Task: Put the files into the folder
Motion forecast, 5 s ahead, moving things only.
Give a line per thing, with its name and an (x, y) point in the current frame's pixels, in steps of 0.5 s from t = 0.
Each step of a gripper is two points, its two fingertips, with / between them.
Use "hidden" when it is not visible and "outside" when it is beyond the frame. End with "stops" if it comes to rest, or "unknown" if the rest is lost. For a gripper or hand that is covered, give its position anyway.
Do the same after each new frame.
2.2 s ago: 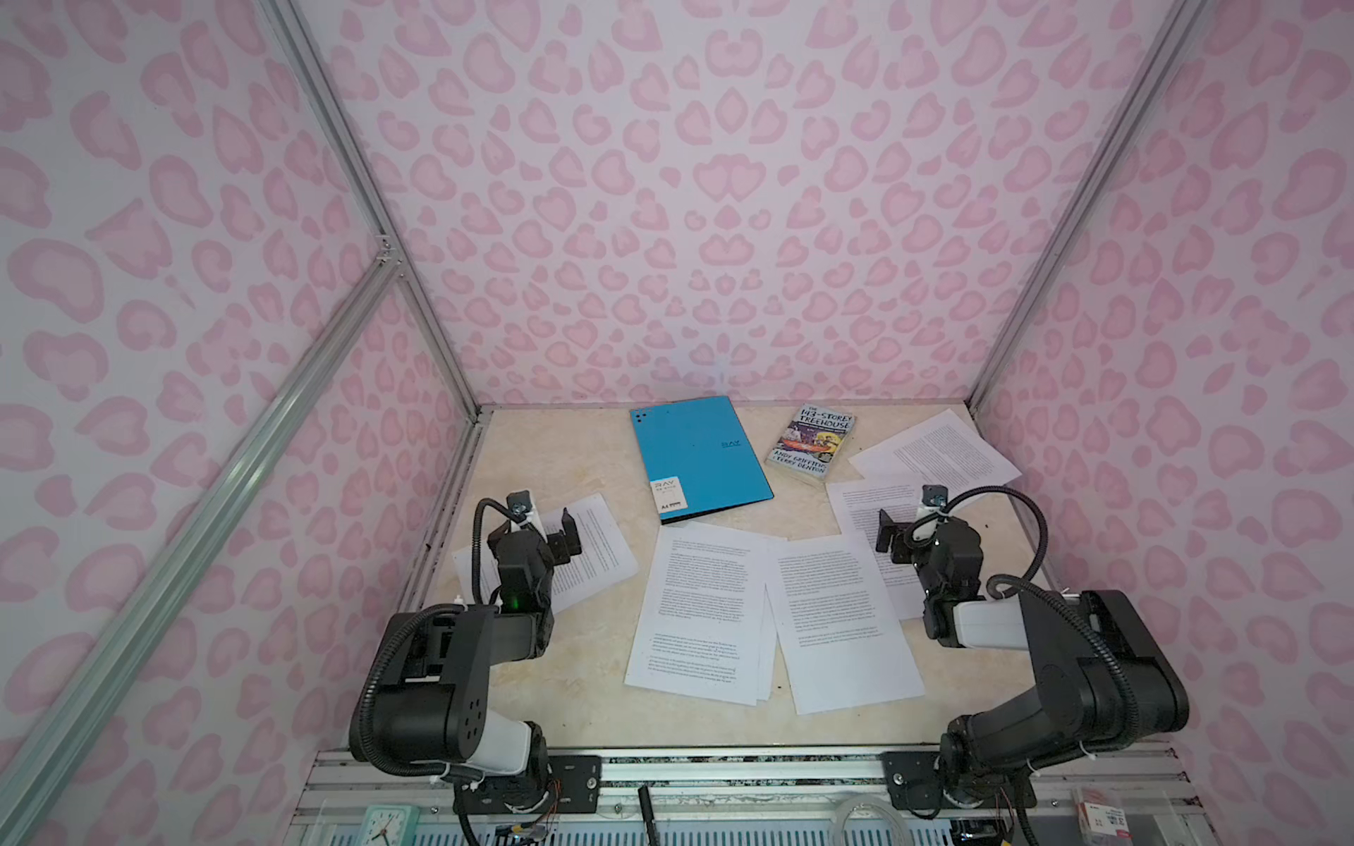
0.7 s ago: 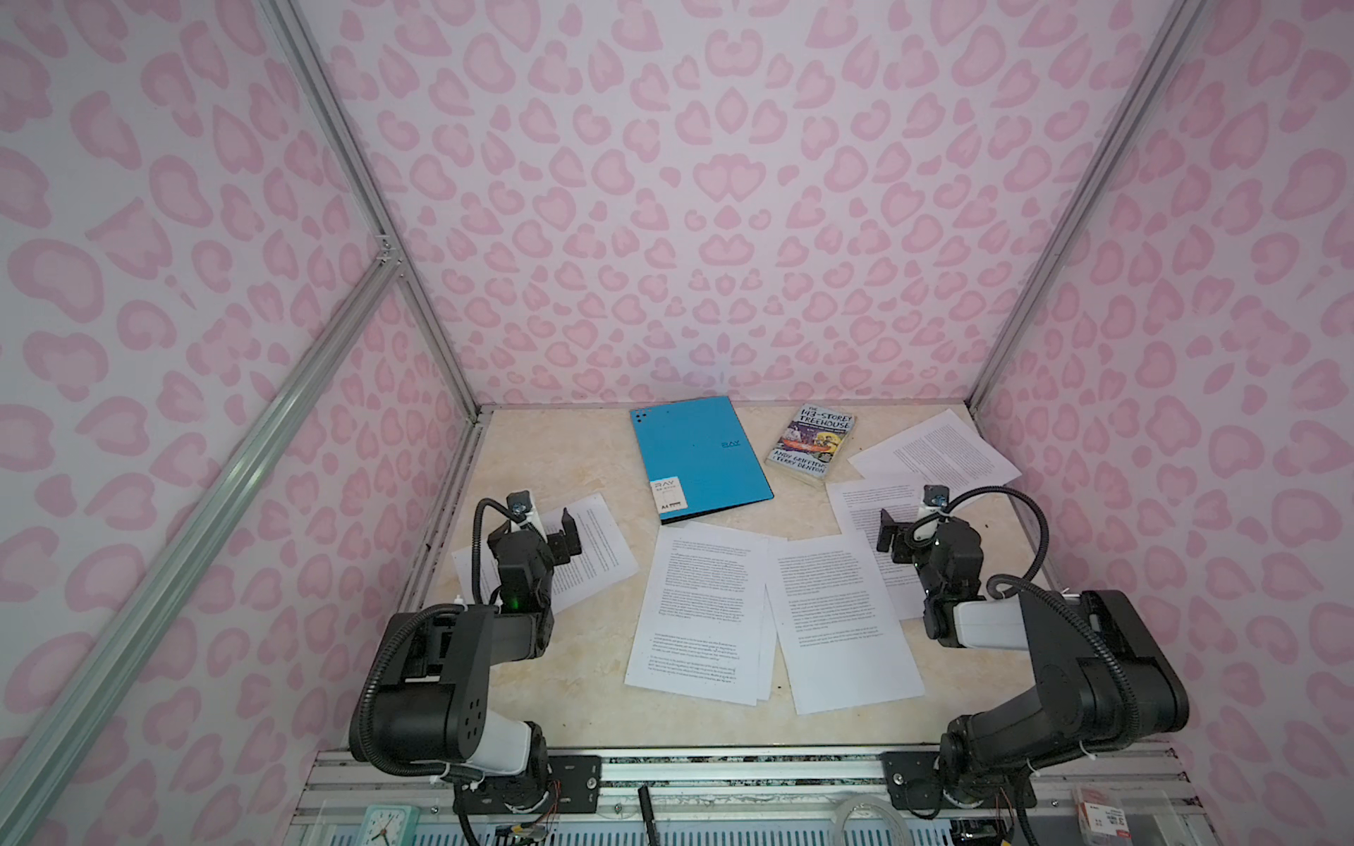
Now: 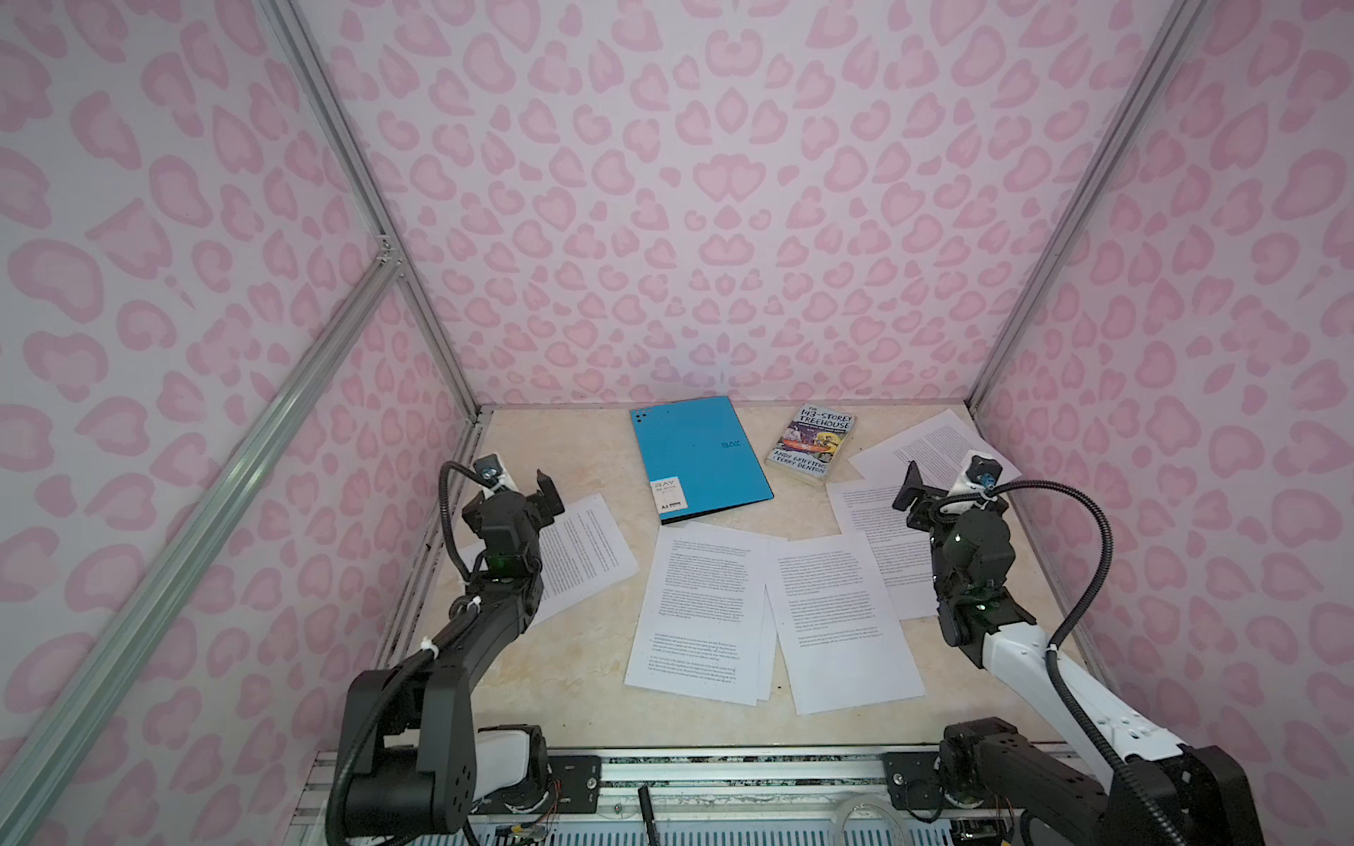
robot's left gripper: (486, 494)/(540, 474) (611, 541)/(644, 510) (688, 540)/(706, 501) (703, 525)/(715, 486) (697, 514)/(705, 477) (692, 496)/(696, 466) (692, 470)/(692, 467) (687, 480)/(687, 479) (690, 507)/(690, 506) (687, 516)/(687, 514) (662, 524)/(670, 488)
robot's right gripper: (913, 465)/(974, 480) (872, 493)/(915, 514) (818, 518)/(859, 526) (821, 514)/(861, 521) (820, 515)/(859, 522) (816, 517)/(853, 524) (812, 512)/(849, 518) (795, 485)/(834, 491) (756, 473)/(782, 491) (744, 476)/(745, 477) (739, 457)/(739, 458)

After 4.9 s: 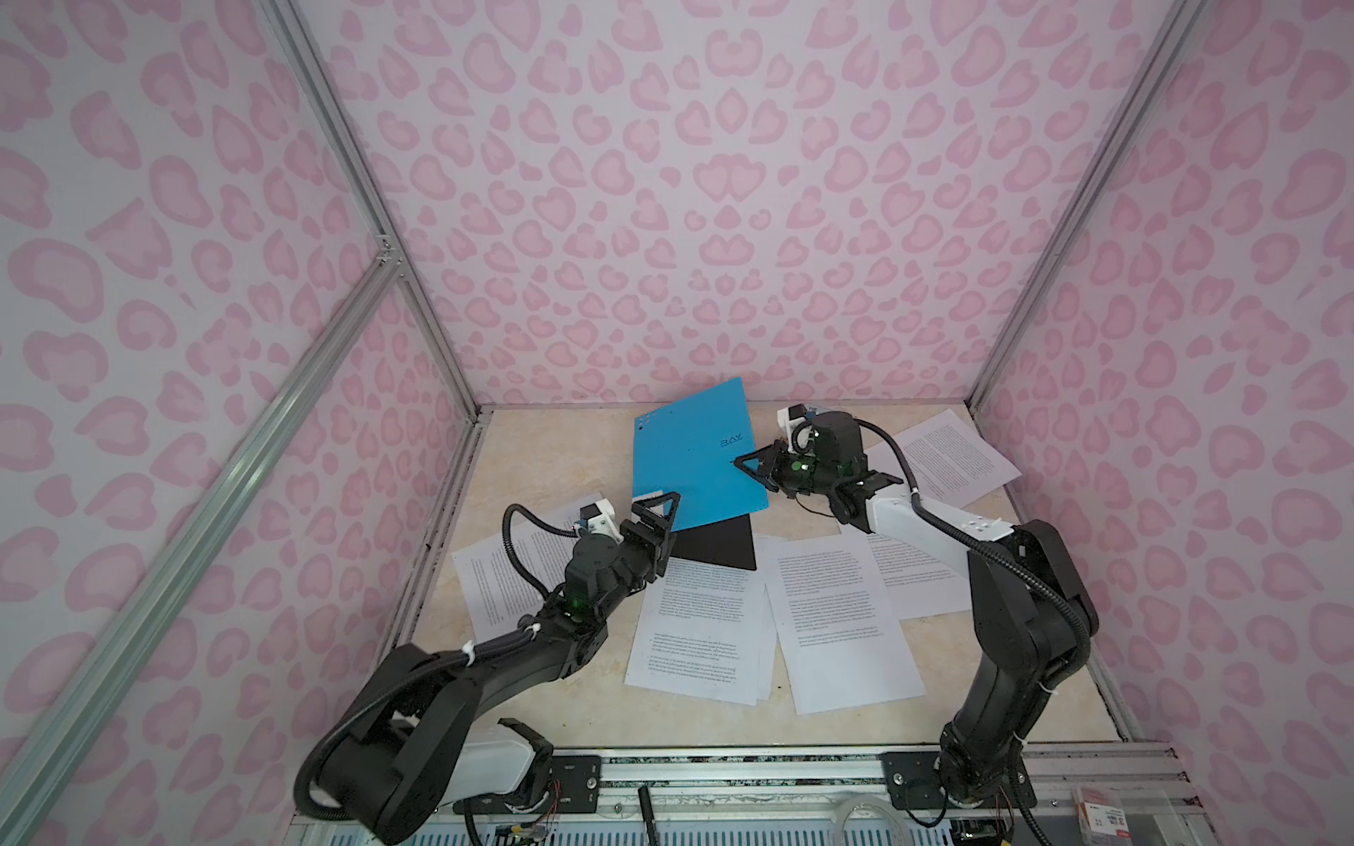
blue folder with black interior: (700, 476) (717, 486) (717, 493) (709, 500) (691, 508) (663, 518) stops
robot's left gripper: (673, 529)/(677, 494) (617, 531)/(647, 500) (583, 540)/(637, 529) (565, 562)/(624, 561) (501, 562)/(564, 550) (509, 563)/(569, 547) (610, 567)/(651, 543) (616, 566)/(651, 542) (608, 570)/(642, 541) stops
robot's right gripper: (738, 461)/(738, 462) (734, 461)/(735, 461) (725, 471)/(726, 472) (693, 456)/(716, 462) (557, 486)/(596, 481) (576, 484)/(613, 479) (687, 528)/(713, 530) (669, 526)/(683, 527) (664, 532)/(675, 533) stops

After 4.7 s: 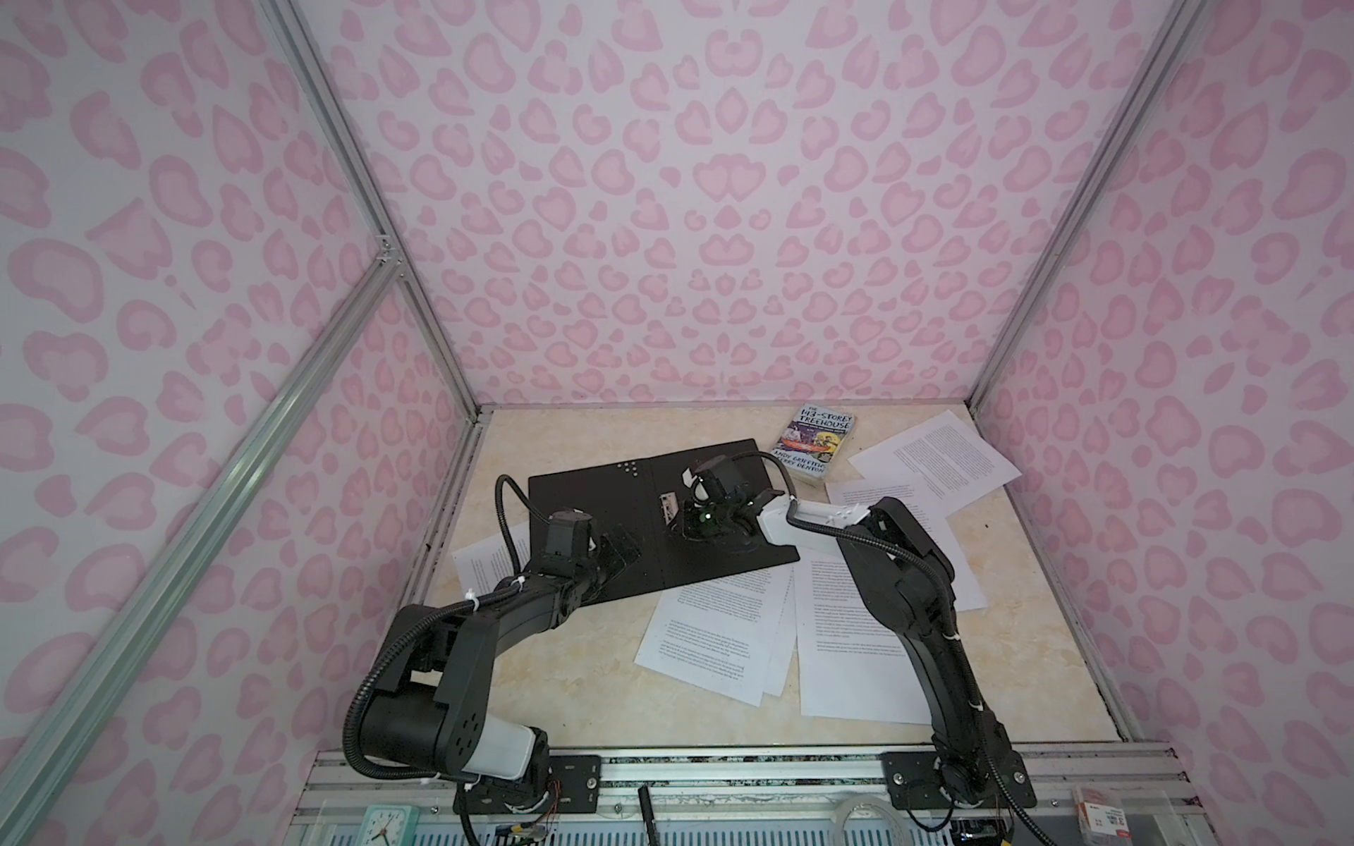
robot's left gripper: (606, 570)/(640, 541) (606, 571)/(639, 541) (601, 572)/(635, 541) (591, 571)/(626, 540) (586, 572)/(622, 541) (585, 572)/(621, 541) (583, 575)/(619, 542) (584, 569)/(621, 539) (543, 564)/(584, 531) (483, 656)/(509, 602) (484, 655)/(504, 602)
robot's right gripper: (667, 529)/(673, 530) (667, 528)/(670, 529) (669, 528)/(670, 529) (678, 531)/(678, 531) (668, 513)/(683, 515) (675, 533)/(685, 533) (658, 489)/(663, 489) (647, 468)/(665, 469) (713, 545)/(743, 541) (707, 565)/(739, 553) (649, 560)/(679, 543)

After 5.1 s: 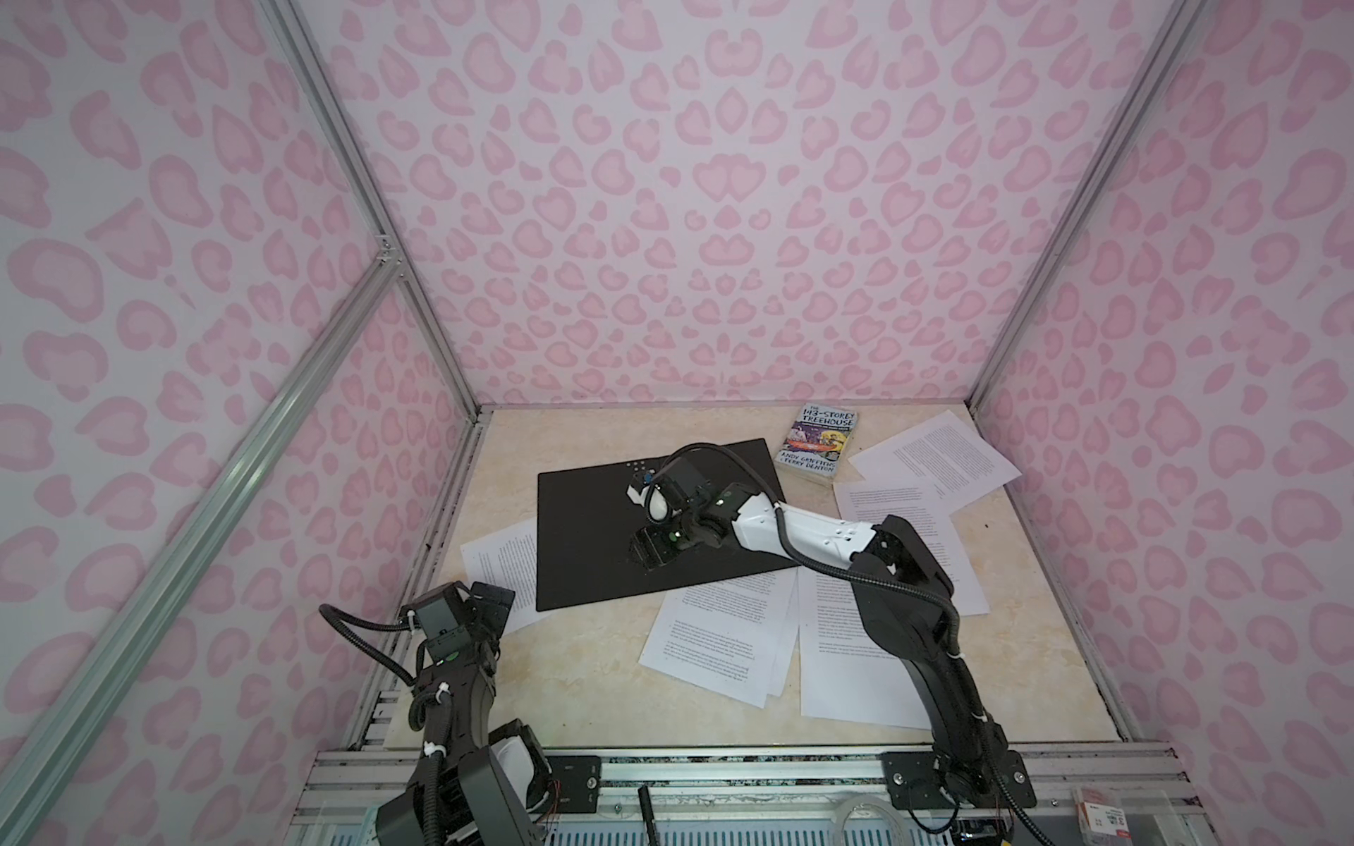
robot's left gripper: (484, 646)/(501, 594) (496, 625)/(509, 577) (508, 620)/(520, 575) (505, 615)/(517, 570) (492, 632)/(507, 583) (489, 652)/(506, 600) (492, 627)/(504, 579) (504, 607)/(512, 563) (522, 602)/(528, 560) (513, 605)/(518, 569) (512, 602)/(512, 600)
robot's right gripper: (630, 557)/(660, 539) (609, 566)/(637, 550) (605, 566)/(631, 551) (604, 567)/(628, 554) (607, 576)/(629, 562) (601, 576)/(622, 563) (588, 578)/(608, 564) stops

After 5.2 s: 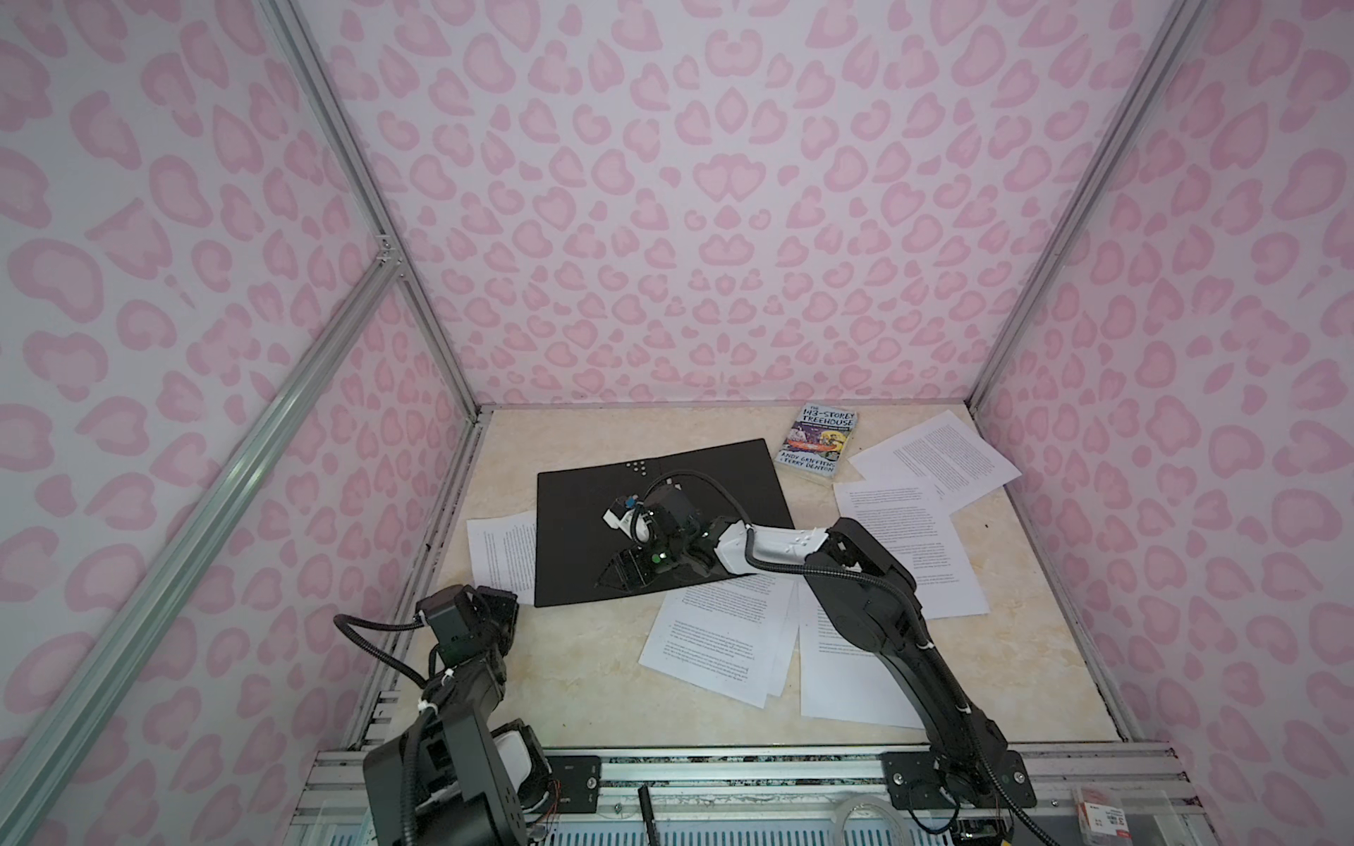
white printed sheet: (548, 556) (493, 531) (600, 509) (689, 500) (700, 543) (683, 556) (688, 549) (689, 550) (687, 556) (684, 558) (700, 525)
robot's left gripper: (508, 595)/(508, 594) (453, 549)/(454, 548) (547, 467)/(549, 467) (663, 482)/(664, 482) (635, 525)/(636, 524) (608, 547)/(610, 547) (614, 540)/(615, 540) (613, 540)/(615, 540) (613, 540)/(615, 539) (615, 539)/(616, 538) (589, 538)/(637, 522)
robot's right gripper: (598, 581)/(619, 568) (641, 551)/(670, 539) (728, 525)/(759, 522) (777, 518)/(809, 521) (757, 534)/(792, 534) (717, 522)/(757, 517) (703, 508)/(733, 504) (691, 518)/(712, 515) (704, 529)/(712, 528) (707, 534)/(708, 534) (728, 510)/(729, 510)

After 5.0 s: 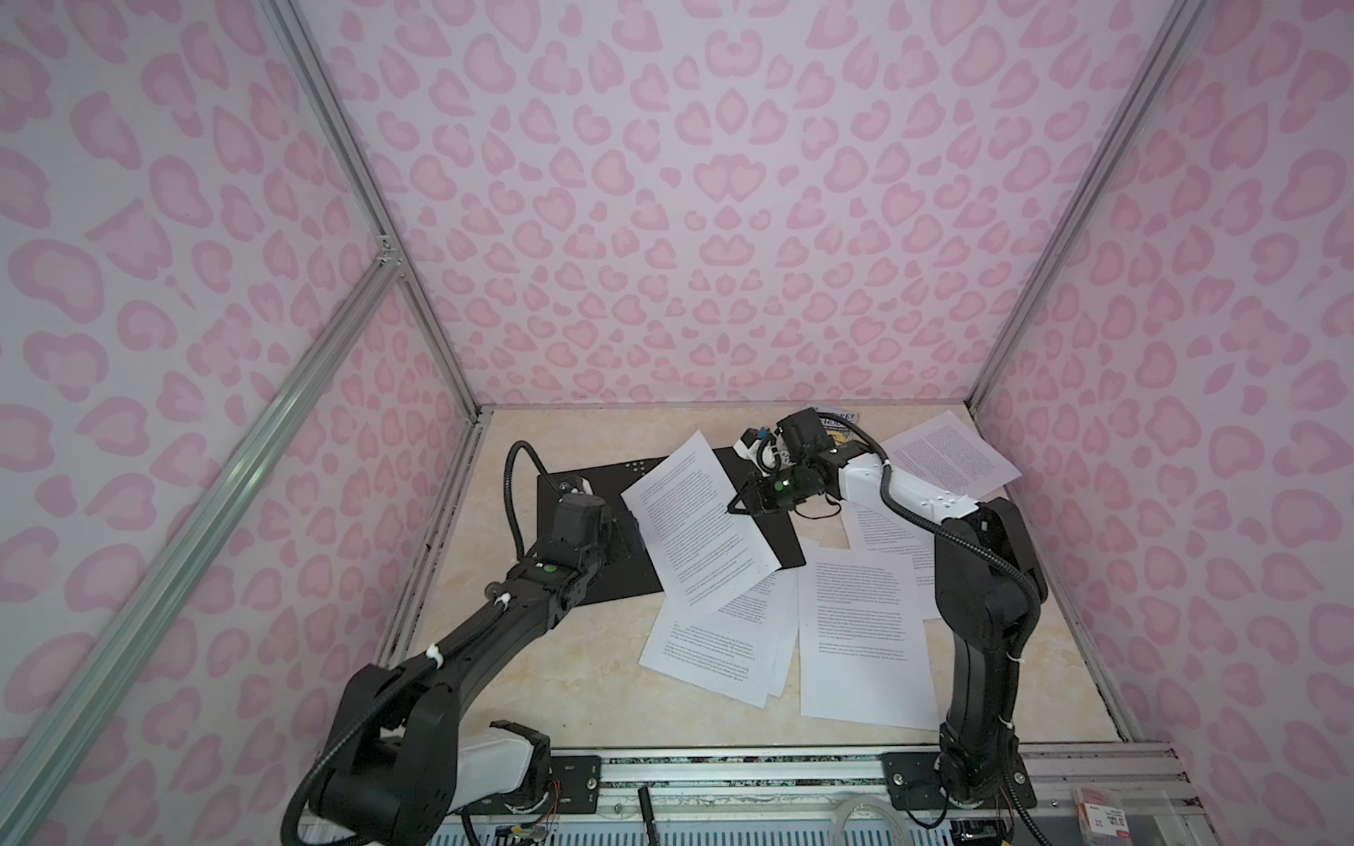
white printed sheet: (700, 525) (746, 508) (744, 503) (733, 503) stops
robot's left gripper: (589, 539)/(637, 522) (619, 528)/(663, 530) stops
robot's right gripper: (728, 510)/(729, 510) (782, 486)/(783, 486) (775, 488)/(776, 488) (756, 483)/(756, 483) (756, 488)/(756, 488) (752, 486)/(753, 486) (751, 487)/(752, 487) (750, 488)/(751, 488) (746, 492)/(755, 494) (746, 487)/(764, 490) (747, 495)/(767, 498)

